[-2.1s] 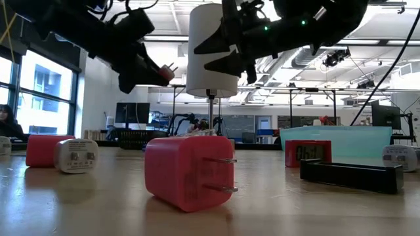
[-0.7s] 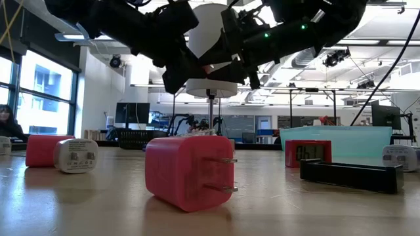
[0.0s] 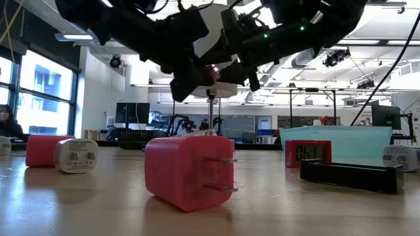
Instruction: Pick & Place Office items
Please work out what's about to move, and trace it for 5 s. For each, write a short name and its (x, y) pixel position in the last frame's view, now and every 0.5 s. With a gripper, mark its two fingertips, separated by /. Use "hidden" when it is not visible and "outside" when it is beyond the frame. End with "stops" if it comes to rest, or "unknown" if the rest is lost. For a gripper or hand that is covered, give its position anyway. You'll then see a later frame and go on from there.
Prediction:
small pink charger plug: (210, 73) (213, 75) (216, 75) (223, 77) (259, 88) (307, 100) (322, 119) hidden hidden hidden hidden
robot's left gripper: (209, 74)/(212, 81) (210, 72)/(213, 80) (211, 72)/(215, 83) (210, 72)/(217, 81) (203, 82)/(209, 91) (201, 123)/(204, 129) (200, 126)/(201, 132) stops
robot's right gripper: (199, 64)/(208, 77) (200, 70)/(209, 82) (202, 74)/(207, 80) (210, 75)/(215, 81) (252, 91)/(257, 93) (310, 100)/(316, 99) (316, 124)/(323, 123) (309, 141)/(316, 141) (311, 141)/(319, 141) (313, 146)/(322, 145) (313, 146)/(321, 145)

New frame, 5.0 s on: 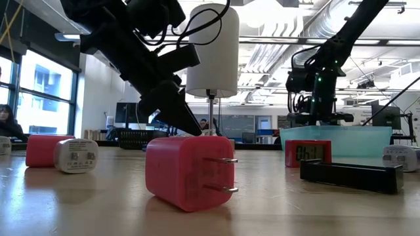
robot's left gripper: (198, 129)/(199, 134) (197, 129)/(198, 135) (196, 130)/(197, 136) (195, 130)/(196, 136) (195, 131)/(196, 136) (195, 130)/(196, 136) (201, 125)/(202, 130) (212, 112)/(215, 116) stops
robot's right gripper: (313, 146)/(321, 145) (312, 145)/(320, 145) (312, 145)/(320, 145) (305, 143)/(320, 142) (292, 100)/(304, 103) (290, 55)/(290, 70) (329, 71)/(314, 90) (338, 117)/(318, 121) (324, 155)/(305, 152) (320, 164)/(309, 163) (316, 163)/(312, 162)

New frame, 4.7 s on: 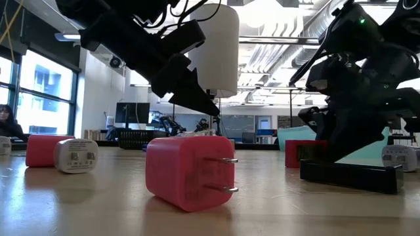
red digital clock: (308, 153) (300, 149) (291, 144) (271, 122) (251, 99) (235, 80) (234, 72) (234, 65) (230, 66) (215, 81) (200, 96)
robot's left gripper: (214, 111)/(217, 114) (214, 111)/(217, 113) (219, 110)/(219, 113) (220, 107)/(224, 108) (219, 93)/(217, 111) (228, 62)/(226, 86) (235, 50)/(232, 76) (238, 51)/(234, 74) (237, 56)/(234, 70) (224, 64)/(226, 74) (204, 101)/(206, 110)
robot's right gripper: (318, 164)/(313, 163) (311, 161)/(307, 160) (298, 154)/(295, 153) (283, 139)/(280, 138) (260, 112)/(259, 114) (243, 87)/(241, 90) (241, 76)/(239, 79) (241, 76)/(239, 79) (241, 75)/(239, 79) (239, 81)/(234, 90) (245, 101)/(241, 106)

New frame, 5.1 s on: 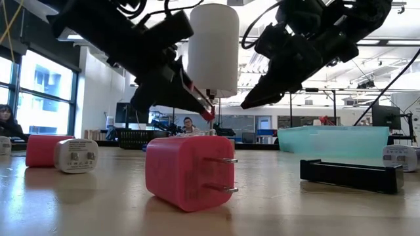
red digital clock: (198, 99) (171, 86) (156, 76) (139, 98) (135, 112) (141, 118) (145, 122) (144, 122) (143, 127) stops
robot's left gripper: (202, 99)/(203, 108) (175, 86)/(176, 94) (156, 77)/(161, 81) (136, 97)/(142, 101) (133, 111)/(141, 112) (139, 114)/(148, 113) (141, 122)/(150, 121) (139, 120)/(148, 120) (140, 126)/(150, 126) stops
robot's right gripper: (245, 101)/(242, 107) (247, 104)/(244, 110) (249, 103)/(245, 110) (249, 103)/(245, 110) (249, 103)/(245, 110) (249, 103)/(245, 110) (249, 102)/(244, 109) (249, 102)/(244, 109) (248, 105)/(244, 111) (244, 124)/(239, 127) (242, 121)/(237, 125)

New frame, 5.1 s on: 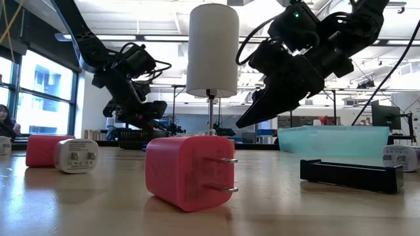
robot's left gripper: (142, 125)/(151, 126) (139, 126)/(148, 126) (140, 128)/(152, 129) (153, 113)/(166, 114) (153, 95)/(157, 96) (99, 97)/(90, 94) (68, 103)/(54, 98) (15, 99)/outside (23, 100)/(4, 96) (33, 102)/(16, 97) (23, 107)/(1, 105)

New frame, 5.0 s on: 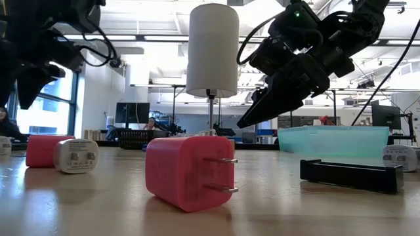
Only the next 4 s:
robot's left gripper: (23, 107)/outside (24, 111)/(2, 112) (12, 117)/outside (18, 122)/outside (10, 125)/outside (9, 128)/outside (7, 128)/outside (2, 131)/outside (1, 136)/outside

